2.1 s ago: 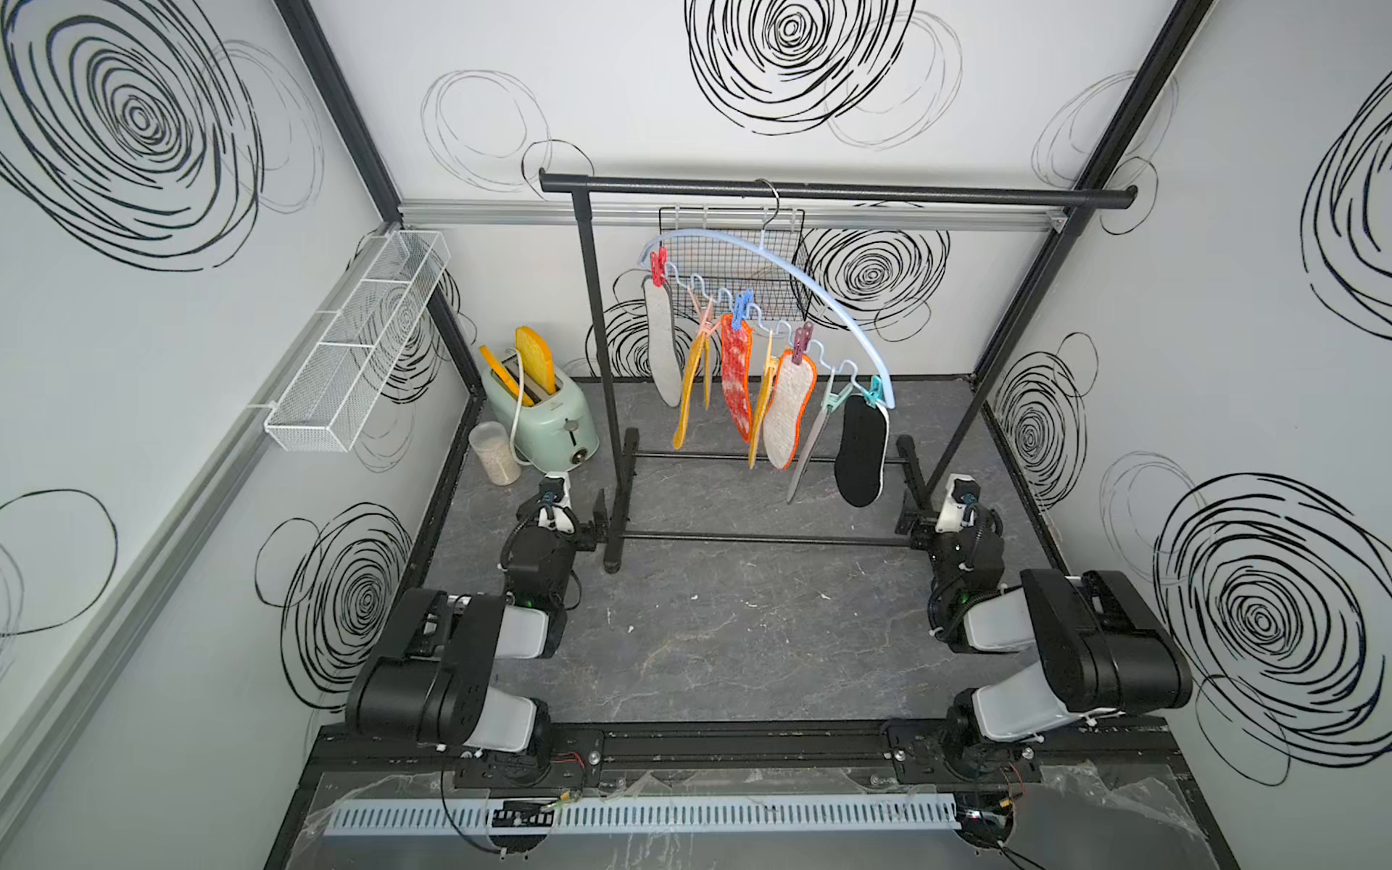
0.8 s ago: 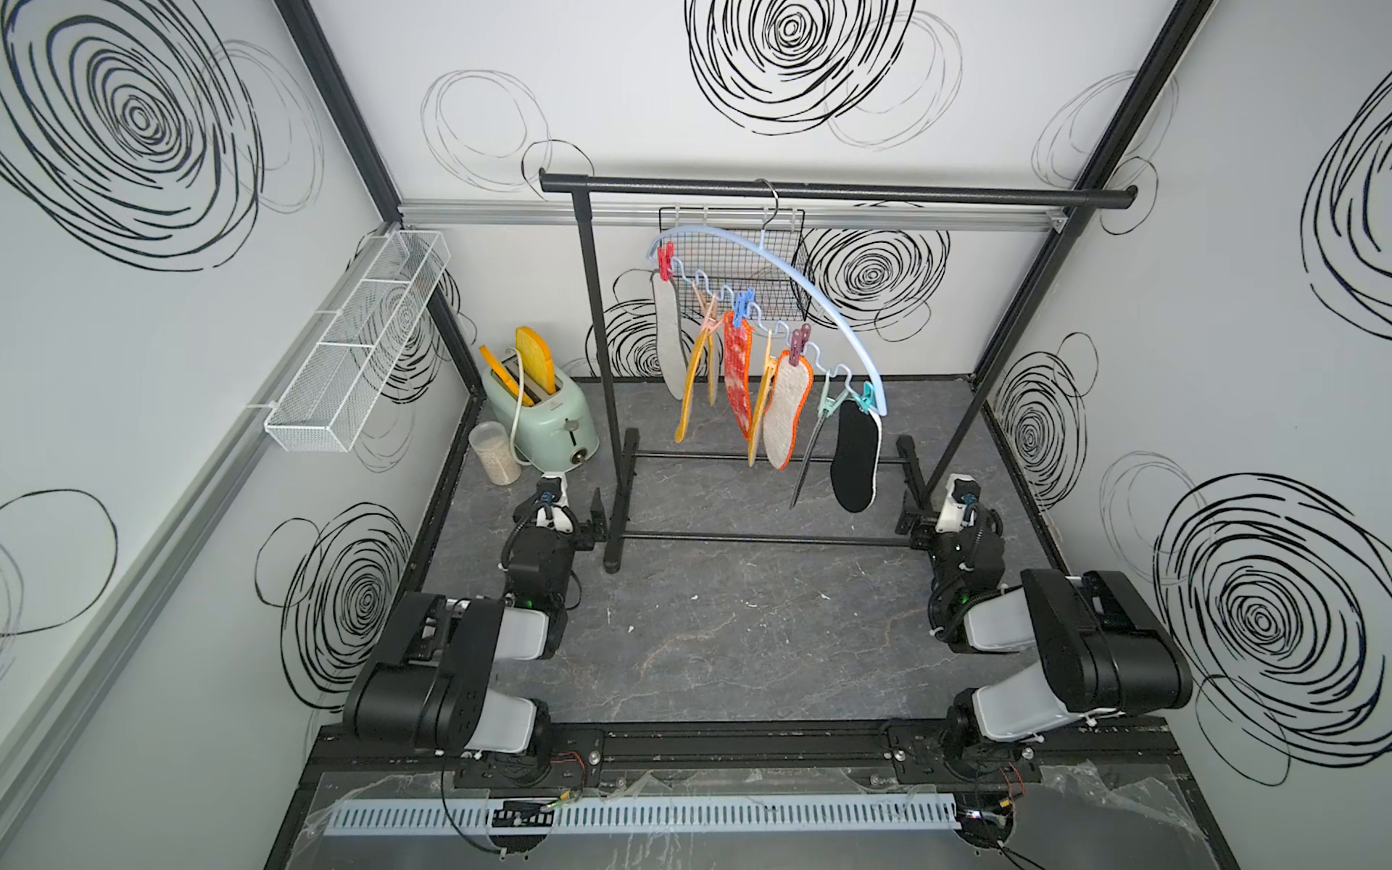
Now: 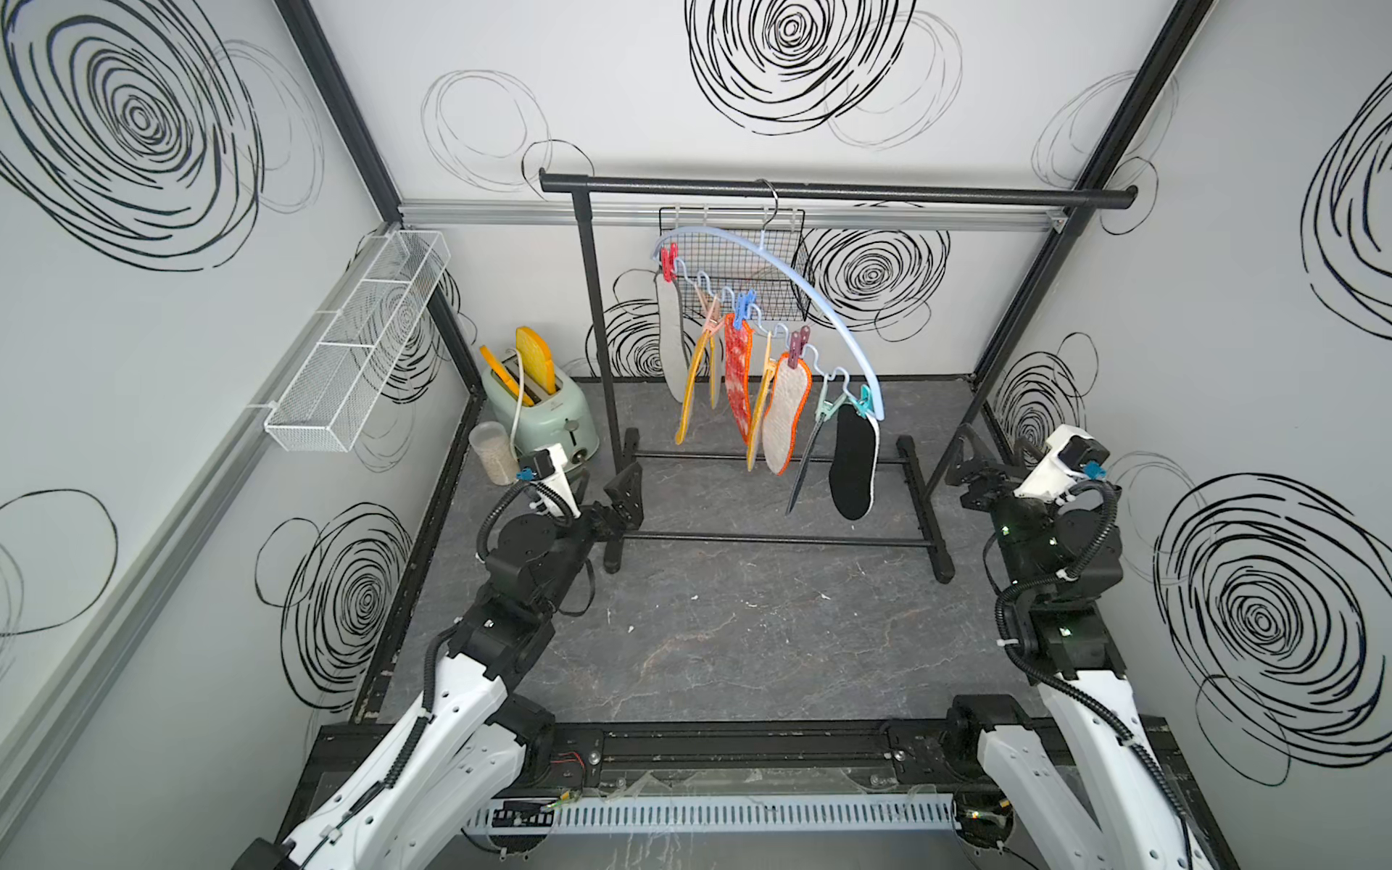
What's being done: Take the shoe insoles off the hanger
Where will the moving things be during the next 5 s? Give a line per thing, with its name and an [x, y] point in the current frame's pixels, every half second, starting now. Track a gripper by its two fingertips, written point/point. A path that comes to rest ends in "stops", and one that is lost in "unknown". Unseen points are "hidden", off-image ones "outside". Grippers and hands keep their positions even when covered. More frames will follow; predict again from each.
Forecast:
black insole: [853, 461] [850, 461] [841, 469] [805, 486] [803, 488] [797, 484] [792, 478] [765, 469] [742, 464] [722, 460] [713, 464]
dark blue-grey insole: [805, 461] [803, 461] [796, 464] [773, 465] [790, 465] [781, 465] [783, 466] [764, 463] [748, 461] [739, 463] [758, 482]
red and white insole: [785, 413] [783, 411] [779, 415] [767, 421] [780, 423] [775, 419] [773, 417] [762, 411] [756, 406] [752, 405] [757, 417]
robot's left gripper: [589, 472]/[638, 466] [636, 530]/[683, 542] [633, 537]/[683, 549] [631, 543]/[682, 555] [749, 551]/[806, 591] [760, 513]/[828, 538] [776, 492]/[809, 499] [764, 487]/[768, 488] [724, 487]/[726, 487] [706, 489]/[708, 490] [701, 505]/[704, 507]
robot's right gripper: [960, 426]/[1013, 438] [940, 399]/[988, 383] [805, 456]/[849, 418] [812, 439]/[862, 405] [818, 430]/[867, 395] [813, 435]/[858, 403] [816, 433]/[860, 402] [840, 439]/[886, 401] [845, 440]/[895, 406] [838, 437]/[885, 407] [835, 435]/[882, 407]

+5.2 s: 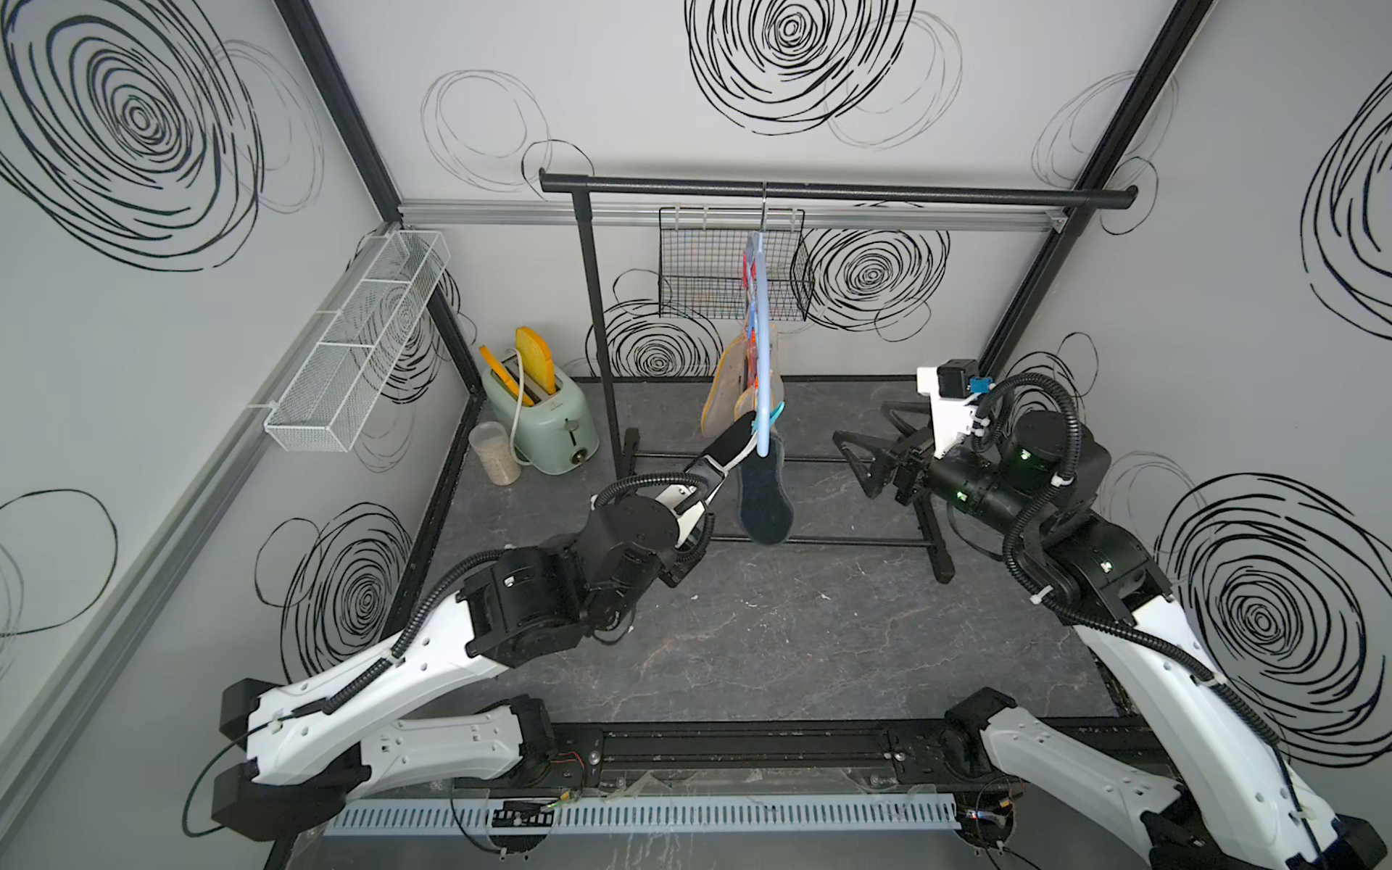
black insole: [709, 465] [676, 427] [672, 415] [672, 415] [672, 415] [673, 416] [674, 431] [663, 478] [677, 520] [660, 563] [648, 586]
dark blue-grey insole: [766, 489] [750, 473] [743, 476] [760, 477] [755, 472] [747, 469] [734, 470] [759, 472] [737, 472] stops
robot's left gripper: [689, 495]/[691, 496] [649, 443]/[652, 445] [647, 436]/[649, 438] [649, 435]/[650, 437] [650, 436]/[651, 438] [650, 438]/[651, 440] [650, 457]/[652, 459] [650, 504]/[652, 506] [669, 542]/[671, 543] [649, 591]/[651, 592] [641, 615]/[665, 619]
robot's right gripper: [834, 435]/[879, 407] [830, 438]/[864, 413] [830, 414]/[842, 415] [783, 422]/[792, 436] [777, 411]/[786, 423] [778, 415]/[782, 421] [777, 418]/[780, 422] [774, 414]/[781, 423] [792, 398]/[806, 412] [873, 390]/[894, 399] [871, 396]/[897, 404]

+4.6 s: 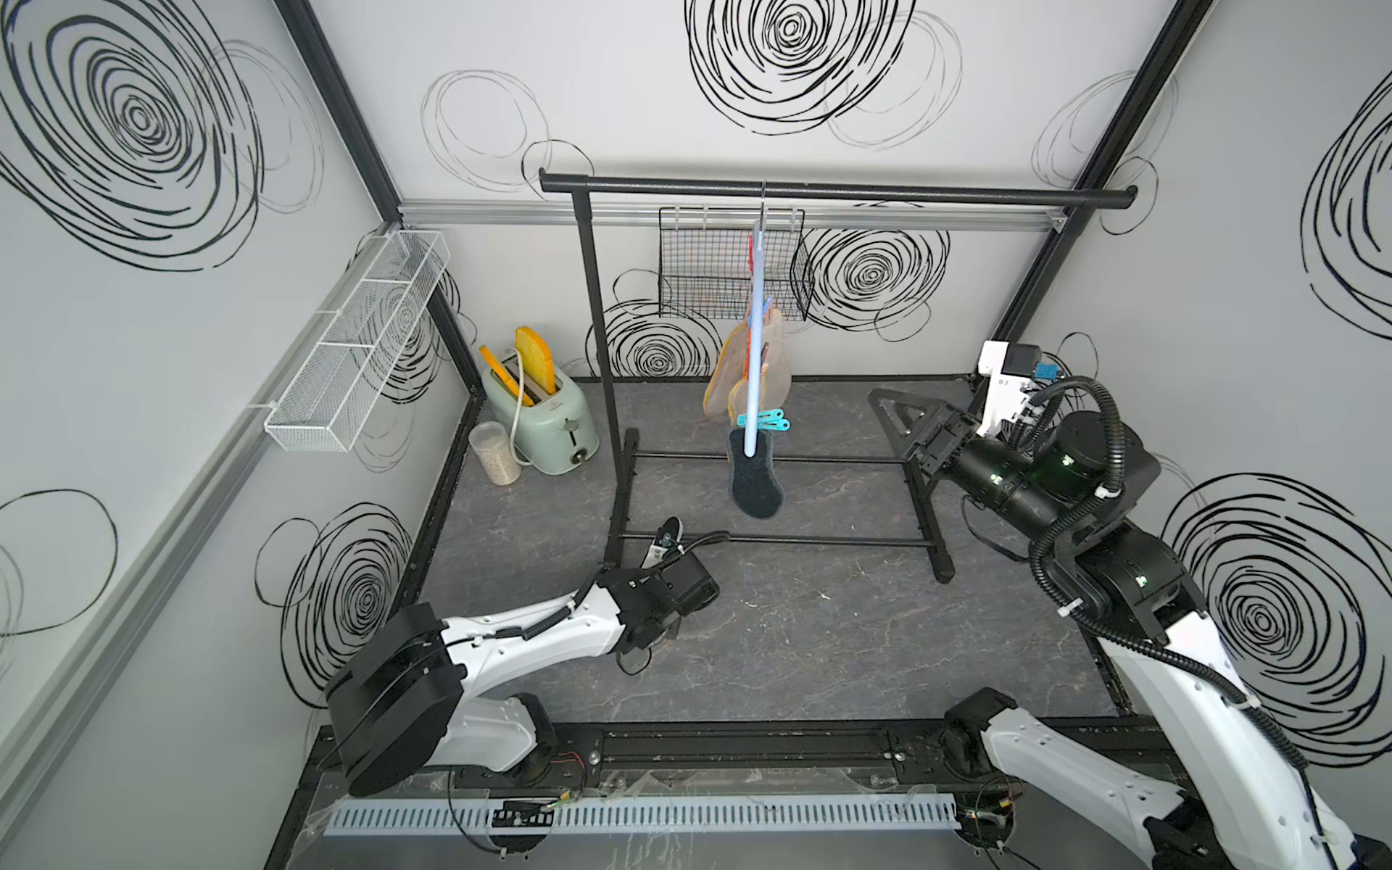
black insole: [655, 572] [646, 589] [639, 595] stops
dark blue-grey insole: [753, 472] [733, 472] [736, 472] [736, 472] [733, 472] [740, 474] [745, 485] [743, 491] [740, 495] stops
robot's left gripper: [646, 598]/[648, 599] [641, 617]/[667, 621] [632, 572]/[665, 572] [674, 483]/[716, 504] [691, 441]/[722, 471] [734, 452]/[747, 475] [746, 463]/[747, 465] [744, 462]/[745, 464] [745, 469]/[746, 472] stops
robot's right gripper: [871, 392]/[894, 402] [871, 397]/[897, 405] [874, 400]/[901, 405] [847, 396]/[870, 401] [832, 410]/[848, 410] [832, 414]/[848, 410] [819, 435]/[832, 407] [792, 461]/[793, 415] [763, 456]/[763, 411] [751, 444]/[750, 403] [752, 436]/[749, 416]

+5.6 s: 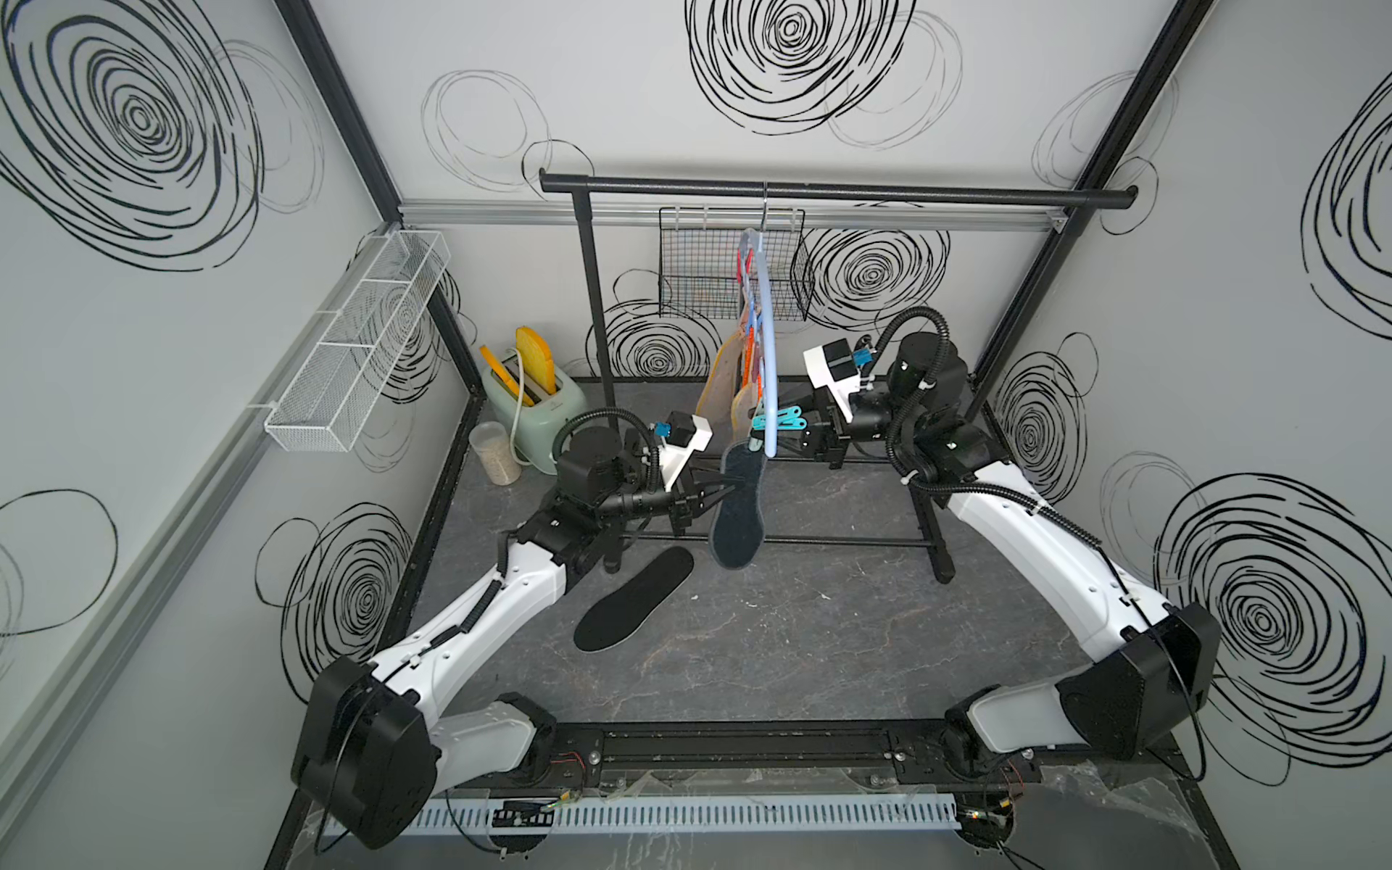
dark blue-grey insole: [739, 505] [716, 594] [712, 637] stops
red and white insole: [744, 424] [742, 428] [742, 428] [740, 427] [742, 422] [742, 434] [745, 430] [748, 426] [718, 412] [704, 405] [692, 402]
robot's left gripper: [743, 480]/[744, 482] [713, 555]/[715, 556] [700, 597]/[713, 599] [719, 576]/[728, 577] [688, 512]/[712, 518] [706, 467]/[736, 482] [728, 438]/[763, 456] [743, 419]/[746, 420] [709, 396]/[712, 398] [691, 392]/[694, 394] [688, 390]/[691, 392]
robot's right gripper: [751, 432]/[748, 418] [748, 431]/[746, 417] [748, 429]/[746, 415] [748, 429]/[746, 414] [751, 451]/[749, 403] [800, 462]/[816, 415] [801, 444]/[822, 403] [803, 440]/[825, 400] [805, 405]/[827, 373] [807, 420]/[832, 369] [764, 410]/[772, 370]

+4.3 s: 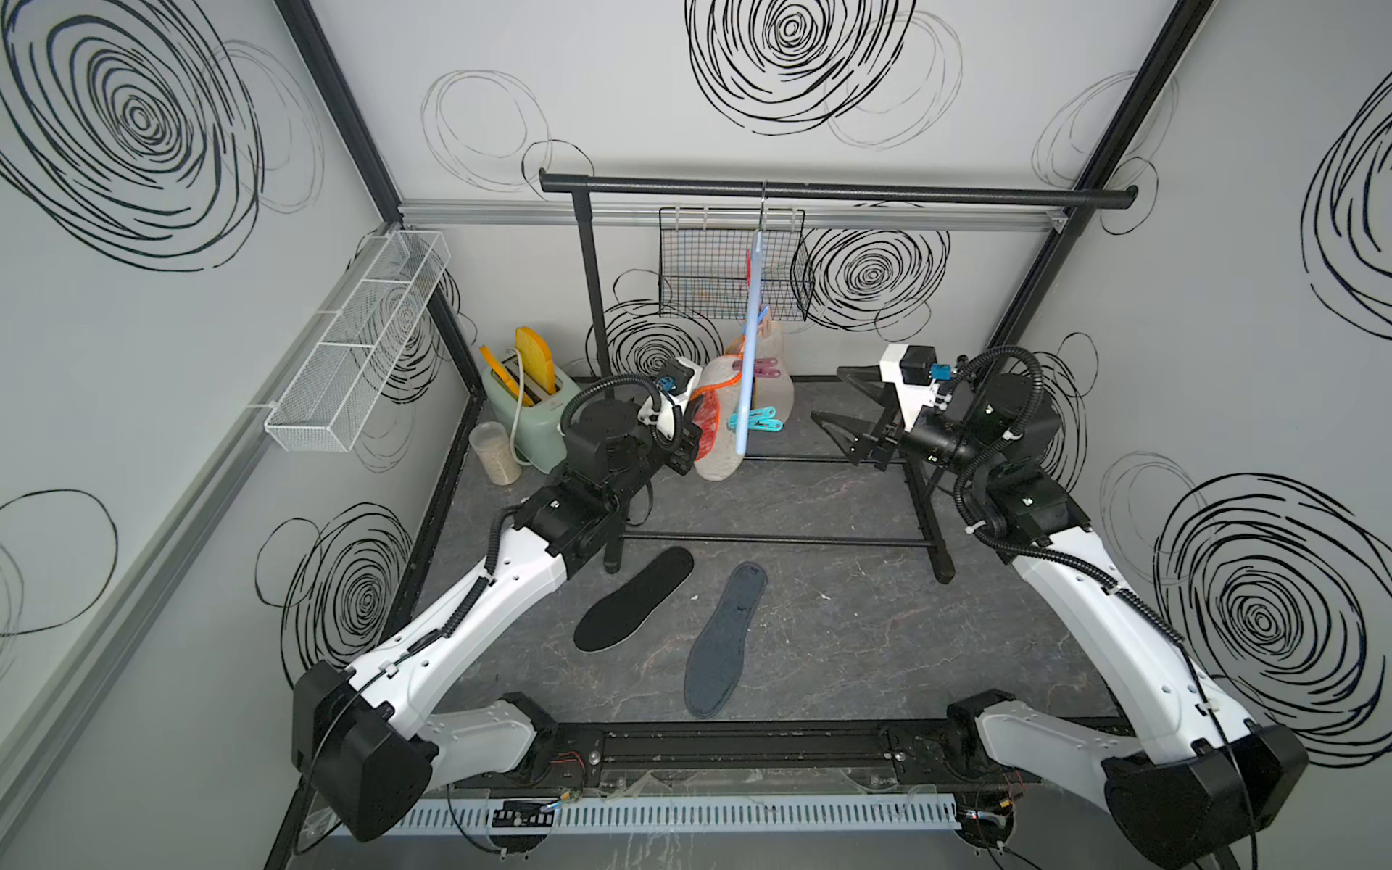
red and white insole: [709, 407] [696, 402] [685, 400] [678, 399] [670, 398] [667, 399] [664, 400] [664, 433] [676, 504] [708, 589] [769, 619]
light blue clip hanger: [753, 324] [748, 324] [739, 322] [735, 321] [731, 320] stops
robot's left gripper: [696, 395]/[699, 397] [689, 390]/[692, 392] [684, 392]/[688, 394] [674, 388]/[677, 390] [669, 387]/[672, 389] [664, 384]/[668, 386] [663, 384]/[666, 386] [646, 407]/[649, 409] [632, 442]/[636, 443] [706, 587]/[709, 589] [802, 618]/[806, 620]
robot's right gripper: [811, 414]/[836, 373] [779, 413]/[793, 367] [761, 402]/[768, 364] [764, 381]/[773, 342] [730, 395]/[731, 361] [733, 383]/[734, 357] [731, 373]/[733, 358] [731, 375]/[732, 359] [733, 401]/[741, 342] [836, 447]/[890, 382] [860, 468]/[918, 414]

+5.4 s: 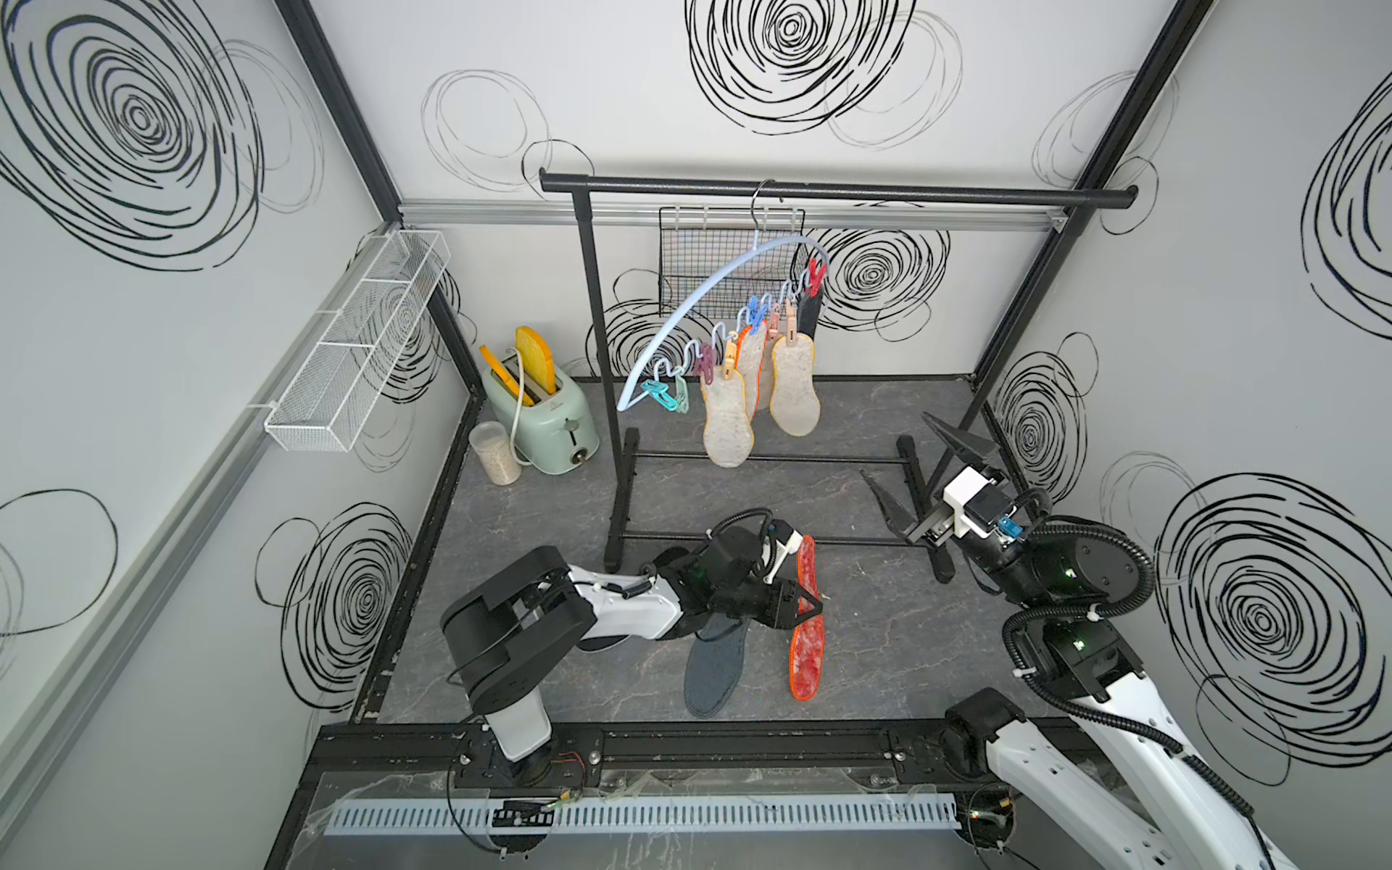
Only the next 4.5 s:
robot's left gripper: [806, 604]/[822, 610] [765, 597]/[792, 607] [723, 544]/[750, 555] [678, 438]/[706, 449] [714, 399]/[729, 411] [719, 400]/[721, 401] [708, 392]/[709, 394] stops
robot's right gripper: [859, 468]/[916, 414] [853, 467]/[909, 413] [848, 468]/[901, 414] [840, 473]/[888, 417] [834, 479]/[881, 422] [810, 452]/[847, 394] [783, 406]/[797, 359] [741, 400]/[749, 363] [727, 374]/[739, 340] [723, 368]/[729, 344]

